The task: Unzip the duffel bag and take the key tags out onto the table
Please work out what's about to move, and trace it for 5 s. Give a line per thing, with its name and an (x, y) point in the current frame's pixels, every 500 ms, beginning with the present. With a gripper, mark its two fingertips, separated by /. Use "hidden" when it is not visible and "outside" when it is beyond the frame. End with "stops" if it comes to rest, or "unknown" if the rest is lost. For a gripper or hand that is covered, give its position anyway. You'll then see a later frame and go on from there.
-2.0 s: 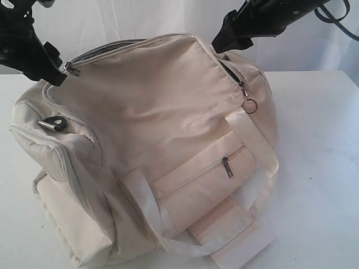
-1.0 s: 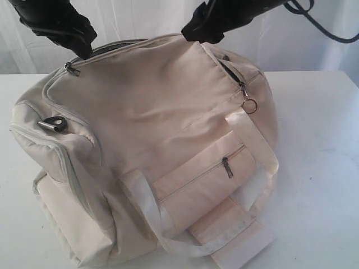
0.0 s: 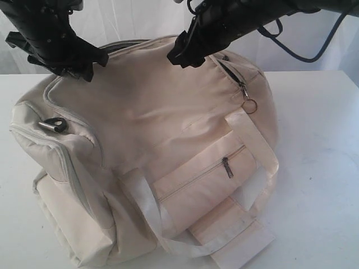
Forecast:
robot's left gripper: (62, 72)/(95, 75) (73, 75)/(89, 77) (58, 59)/(68, 60) (62, 60)/(94, 62) (56, 73)/(86, 71) (63, 76)/(87, 74) (60, 79)/(74, 79) (61, 77)/(70, 78) (61, 68)/(70, 70) (62, 70)/(71, 73) (59, 80)/(67, 82)
robot's right gripper: (170, 59)/(190, 39) (170, 60)/(190, 40) (170, 61)/(190, 41) (169, 63)/(190, 44) (169, 66)/(189, 46) (169, 66)/(189, 46) (169, 66)/(189, 46) (169, 66)/(189, 46) (163, 66)/(175, 37) (137, 70)/(144, 37) (140, 55)/(141, 54)

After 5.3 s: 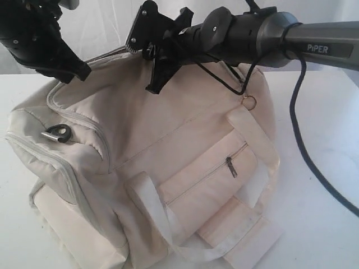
beige duffel bag: (142, 153) (157, 150) (155, 152) (154, 152) (153, 152) (155, 152) (151, 152) (146, 152) (151, 156) stops
robot's left gripper: (62, 74)/(70, 77) (37, 78)/(40, 79) (38, 77)/(41, 78) (70, 69)/(72, 70) (111, 79)/(116, 98) (121, 93)/(123, 106) (98, 67)/(102, 75) (80, 66)/(84, 74) (94, 87)/(99, 98) (76, 63)/(90, 91) (81, 76)/(109, 87)
robot's right gripper: (154, 56)/(154, 55) (182, 49)/(182, 48) (178, 55)/(178, 54) (188, 93)/(189, 93) (190, 92)/(190, 91) (190, 89)/(190, 89) (184, 77)/(185, 76) (180, 74)/(180, 73) (185, 78)/(185, 77) stops

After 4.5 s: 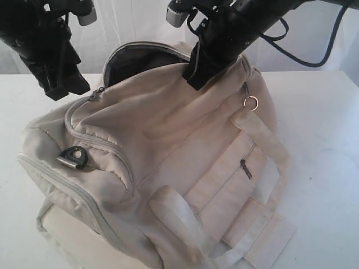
beige duffel bag: (153, 157) (153, 157) (153, 157) (153, 157) (152, 157) (153, 156) (155, 156) (158, 156) (160, 155) (156, 155) (152, 155)
robot's left gripper: (76, 63)/(90, 91) (81, 76)/(109, 87) (87, 90)/(108, 95) (92, 101)/(107, 105) (91, 92)/(98, 94) (86, 88)/(89, 88) (68, 85)/(70, 86) (77, 95)/(79, 96) (106, 121)/(108, 121) (129, 148)/(134, 149) (109, 133)/(136, 144)
robot's right gripper: (187, 78)/(187, 77) (187, 78)/(187, 77) (186, 78)/(187, 77) (186, 79)/(187, 79) (186, 80)/(187, 79) (185, 79)/(186, 78) (194, 70)/(195, 70) (194, 58)/(195, 57) (194, 56)/(195, 55) (195, 55)/(195, 54) (206, 47)/(206, 46)

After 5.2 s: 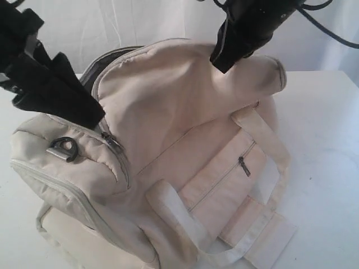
beige duffel bag: (151, 155) (151, 156) (153, 158) (155, 159) (157, 159) (158, 159) (158, 159) (161, 159) (164, 159) stops
robot's left gripper: (73, 103)/(107, 118) (38, 84)/(82, 103) (50, 73)/(97, 89) (63, 80)/(108, 91) (153, 103)/(168, 114) (171, 149)/(178, 155) (152, 105)/(157, 118) (168, 85)/(177, 117) (183, 125)/(185, 137) (227, 158)/(228, 162) (227, 168)/(248, 206)
robot's right gripper: (213, 62)/(214, 61) (240, 106)/(240, 105) (279, 161)/(279, 160) (289, 216)/(293, 195) (290, 226)/(301, 192) (304, 216)/(320, 186) (305, 211)/(322, 182) (299, 202)/(319, 176) (295, 176)/(317, 150) (312, 71)/(344, 47) (289, 73)/(321, 54)

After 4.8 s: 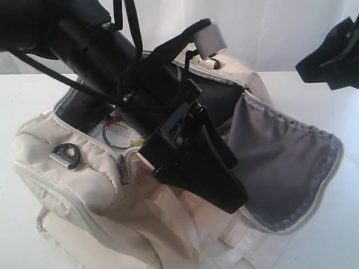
ring of colourful key tags: (139, 124) hidden (139, 124) (139, 124) (139, 124) (138, 124) (137, 120) (160, 97) (183, 73) (236, 77) (302, 143)
robot's left gripper: (231, 173)/(249, 205) (221, 136)/(241, 182) (108, 118)/(128, 169) (52, 86)/(84, 136) outside outside outside outside stops
robot's right gripper: (301, 72)/(333, 51) (253, 92)/(283, 80) (178, 189)/(200, 181) (153, 214)/(171, 199) (135, 101)/(159, 88) (133, 136)/(155, 119) (138, 114)/(140, 112) (133, 47)/(133, 47) (165, 8)/(165, 8) outside (351, 74)/(352, 73)

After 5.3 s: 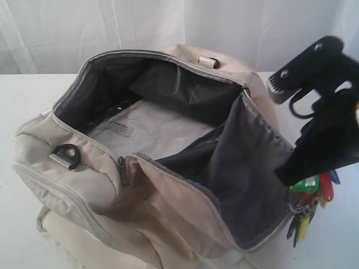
ring of colourful key tags: (312, 202) (306, 209) (301, 216) (298, 220) (312, 219) stops
robot's right gripper: (304, 145)/(304, 144) (273, 179)/(273, 179) (320, 193)/(320, 193) (302, 171)/(302, 171) (286, 167)/(320, 151) (294, 104)/(333, 98) (340, 98)/(340, 98) (349, 95)/(349, 95) stops

